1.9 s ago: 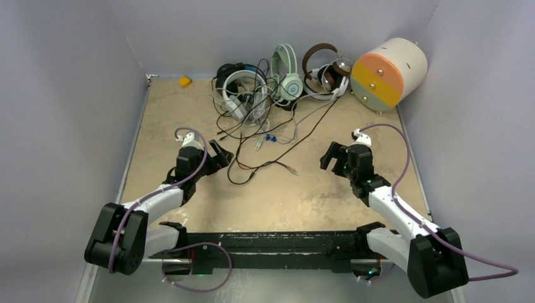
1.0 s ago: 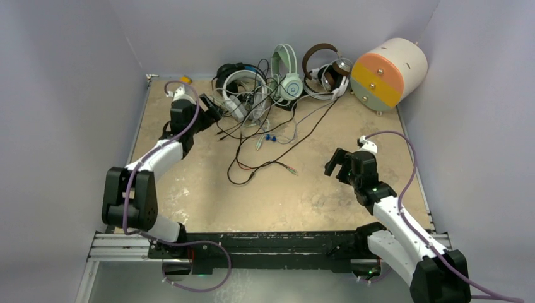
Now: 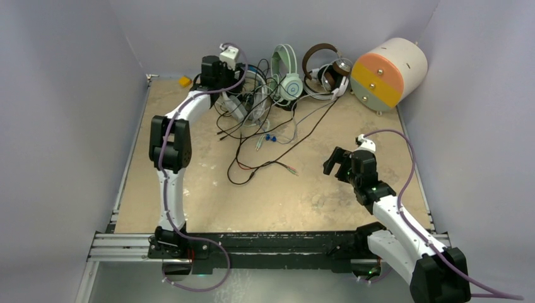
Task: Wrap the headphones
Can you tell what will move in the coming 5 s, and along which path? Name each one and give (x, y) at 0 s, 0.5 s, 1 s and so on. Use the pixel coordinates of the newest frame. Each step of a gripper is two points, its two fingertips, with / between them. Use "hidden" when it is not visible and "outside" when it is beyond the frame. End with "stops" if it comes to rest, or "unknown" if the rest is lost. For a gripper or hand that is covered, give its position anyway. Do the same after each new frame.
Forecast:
white-grey headphones: (245, 95) (246, 94) (238, 80) (199, 61) (219, 90) (231, 107) (231, 107) (238, 111) (247, 134) (234, 135) (194, 119)
robot's left gripper: (226, 74)/(244, 82) (229, 78)/(234, 81) (216, 69)/(218, 70) (164, 53)/(166, 53) (186, 91)/(189, 90) (201, 107)/(203, 106) (202, 107)/(204, 106) (210, 108)/(212, 107) (225, 130)/(227, 130) (209, 133)/(211, 133) (155, 121)/(157, 120)
robot's right gripper: (325, 164)/(346, 170) (324, 164)/(345, 170) (325, 164)/(345, 170) (323, 164)/(344, 170) (290, 130)/(303, 127) (262, 132)/(271, 122) (256, 140)/(262, 133) (254, 121)/(254, 121) (258, 86)/(258, 86) (339, 101)/(339, 101) (351, 113)/(366, 126)

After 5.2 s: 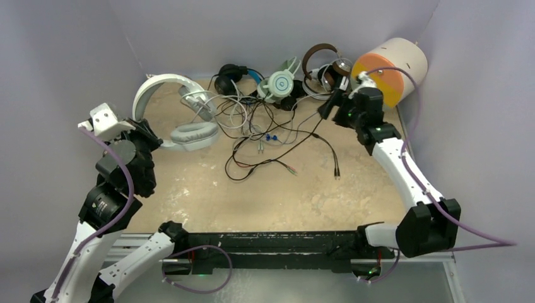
white-grey headphones: (176, 111) (180, 108) (191, 114) (205, 121) (219, 128) (222, 132) (216, 130) (167, 107) (143, 106) (159, 101) (158, 96)
mint green headphones: (279, 80) (279, 92) (279, 94) (280, 94) (280, 95) (280, 97) (282, 99) (289, 103) (292, 107) stops
robot's left gripper: (142, 120)/(145, 118) (145, 111)/(148, 110) (158, 111)/(161, 110) (175, 109)/(178, 109) (183, 116)/(186, 116) (209, 122)/(211, 123) (181, 125)/(183, 125) (143, 125)/(144, 123) (114, 129)/(115, 127) (131, 120)/(133, 118) (138, 113)/(139, 111)
robot's right gripper: (318, 109)/(336, 115) (258, 124)/(274, 120) (248, 116)/(263, 104) (251, 108)/(251, 108) (270, 102)/(270, 102) (263, 95)/(263, 95) (294, 101)/(294, 101) (350, 116)/(350, 116) (361, 105)/(373, 118) (297, 117)/(318, 117) (267, 135)/(282, 130)

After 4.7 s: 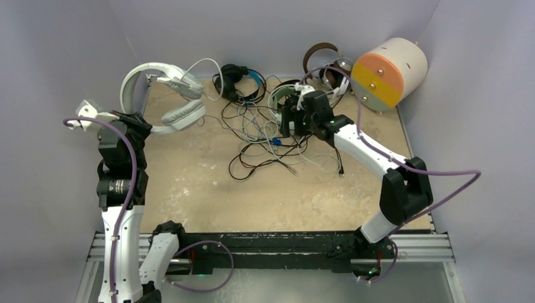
white-grey headphones: (163, 98) (154, 94) (100, 88) (115, 89) (112, 86) (106, 85) (102, 84) (124, 87) (159, 92) (195, 111) (209, 117)
robot's left gripper: (136, 114)/(138, 112) (124, 112)/(126, 110) (74, 116)/(75, 114) (91, 113)/(93, 111) (82, 111)/(84, 108) (71, 110)/(72, 107) (72, 110)/(73, 107) (95, 110)/(96, 108) (128, 107)/(130, 105) (171, 123)/(172, 122) (185, 125)/(187, 123)
robot's right gripper: (281, 130)/(301, 126) (262, 135)/(275, 131) (302, 123)/(314, 124) (297, 112)/(313, 111) (263, 126)/(275, 118) (256, 128)/(265, 118) (255, 132)/(260, 126) (260, 97)/(260, 97) (312, 65)/(312, 65) (311, 122)/(311, 122) (295, 147)/(295, 147)

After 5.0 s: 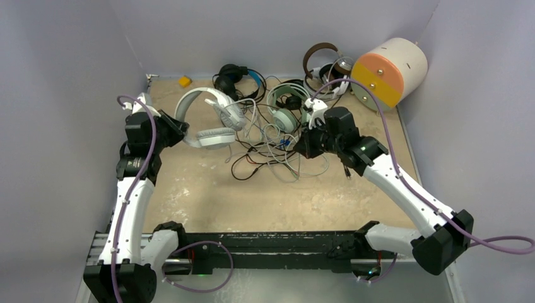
white-grey headphones: (210, 117) (165, 117) (122, 123) (99, 129) (106, 125) (113, 122) (122, 120) (132, 117) (164, 114) (184, 120) (187, 122)
black and blue headphones: (239, 84) (239, 84) (239, 84) (239, 84) (239, 84) (239, 84) (239, 84) (260, 88) stops
mint green headphones: (290, 107) (290, 107) (290, 107) (290, 107) (290, 107) (290, 107) (292, 106) (330, 90) (333, 92) stops
brown and silver headphones: (327, 68) (327, 68) (327, 68) (327, 68) (327, 68) (327, 68) (327, 68) (351, 64) stops
small black headphones: (292, 96) (292, 96) (292, 96) (292, 96) (292, 96) (292, 96) (292, 96) (304, 85) stops
white and black headphones: (328, 83) (328, 83) (328, 83) (328, 83) (328, 83) (328, 83) (328, 83) (340, 72) stops
robot's left gripper: (186, 125)/(187, 124) (157, 129)/(159, 127) (92, 155)/(93, 153) (76, 160)/(76, 157) (85, 155)/(85, 152) (94, 149)/(95, 147) (100, 145)/(101, 142) (107, 141)/(108, 138) (137, 131)/(139, 129) (162, 136)/(163, 134) (162, 135)/(163, 133)
robot's right gripper: (295, 147)/(295, 147) (264, 198)/(264, 198) (250, 180)/(258, 171) (250, 157)/(262, 148) (248, 166)/(260, 156) (250, 170)/(259, 161) (267, 137)/(267, 137) (330, 117)/(331, 117) (333, 107)/(343, 109) (296, 143)/(315, 141) (283, 151)/(300, 145)

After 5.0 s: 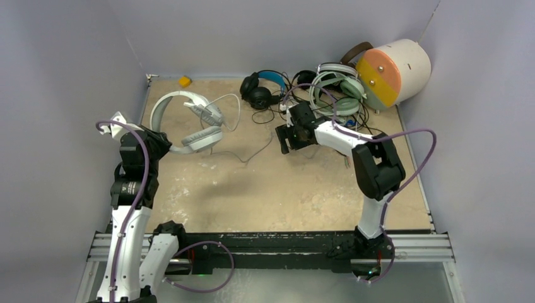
white-grey headphones: (187, 122) (202, 134) (211, 144) (214, 148) stops
mint green headphones: (337, 94) (337, 94) (336, 94) (335, 94) (333, 94) (329, 95) stops
robot's left gripper: (162, 135)/(164, 133) (179, 145)/(180, 143) (193, 165)/(194, 164) (186, 161)/(196, 147) (234, 142)/(247, 143) (286, 152)/(296, 167) (310, 121)/(321, 138) (318, 129)/(318, 129) (302, 132)/(303, 132) stops
robot's right gripper: (284, 151)/(299, 145) (302, 133)/(302, 133) (318, 135)/(318, 135) (307, 127)/(307, 127) (299, 126)/(299, 126) (291, 123)/(291, 123) (292, 124)/(292, 124) (293, 124)/(305, 121) (330, 114)/(349, 120) (323, 123)/(333, 134) (314, 128)/(322, 139)

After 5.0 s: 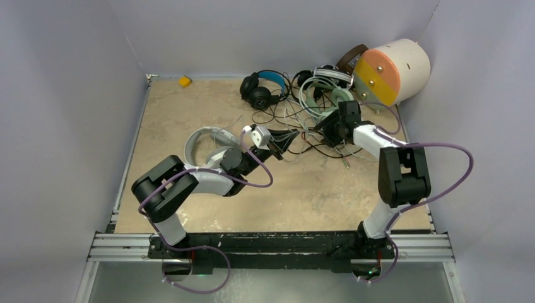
robot's left gripper: (298, 130)/(299, 131) (283, 123)/(284, 124) (227, 108)/(228, 109) (182, 95)/(183, 95) (175, 101)/(176, 102) (157, 102)/(158, 102) (150, 103)/(152, 103) (144, 103)/(145, 103) (146, 105)/(147, 105) (202, 113)/(203, 113) (218, 119)/(219, 120)
robot's right gripper: (314, 129)/(321, 140) (318, 126)/(324, 136) (328, 123)/(336, 136) (333, 113)/(346, 126) (312, 113)/(324, 123) (303, 129)/(313, 138) (299, 132)/(308, 140) (298, 129)/(304, 134) (309, 119)/(309, 119) (324, 78)/(324, 78) (337, 46)/(337, 46)

